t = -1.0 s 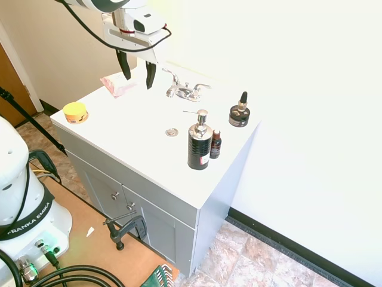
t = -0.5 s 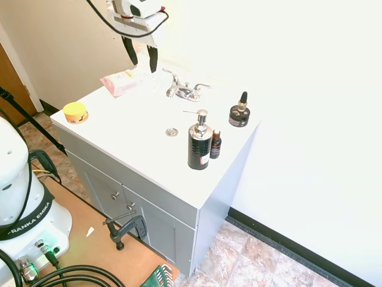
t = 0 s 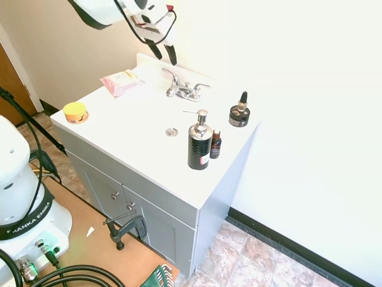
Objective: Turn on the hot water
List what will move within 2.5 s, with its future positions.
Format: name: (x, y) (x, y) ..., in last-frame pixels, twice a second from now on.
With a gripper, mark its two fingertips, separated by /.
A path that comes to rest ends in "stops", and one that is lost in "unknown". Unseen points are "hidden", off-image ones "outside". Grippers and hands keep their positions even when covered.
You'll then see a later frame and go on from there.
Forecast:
robot gripper with black fingers: (160, 59)/(174, 65) (166, 60)/(180, 66) (164, 66)/(178, 71) (166, 69)/(179, 74) (166, 72)/(180, 78) (165, 75)/(180, 81)

